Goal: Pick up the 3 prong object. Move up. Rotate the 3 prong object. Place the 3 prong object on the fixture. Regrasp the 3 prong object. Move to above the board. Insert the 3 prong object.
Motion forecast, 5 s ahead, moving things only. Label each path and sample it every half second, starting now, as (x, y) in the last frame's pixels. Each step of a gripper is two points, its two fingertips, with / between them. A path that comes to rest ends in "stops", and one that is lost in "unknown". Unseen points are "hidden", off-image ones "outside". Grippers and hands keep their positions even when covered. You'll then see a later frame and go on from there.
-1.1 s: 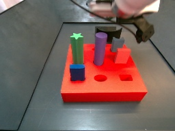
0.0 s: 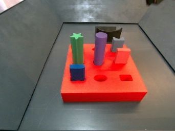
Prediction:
green 3 prong object: hidden hidden hidden hidden (85, 2) (93, 4) (101, 6) (103, 12) (101, 18) (98, 23) (98, 26)
gripper: outside outside outside outside outside outside outside (109, 1)/outside (102, 16)/(94, 12) (100, 22)/(94, 18) (99, 23)/(93, 19)

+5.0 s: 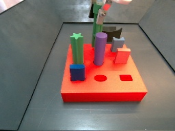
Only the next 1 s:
green 3 prong object: (98, 26) (98, 30) (98, 38)
gripper: (99, 23)/(93, 19) (100, 28)/(94, 24) (98, 39)/(93, 34)

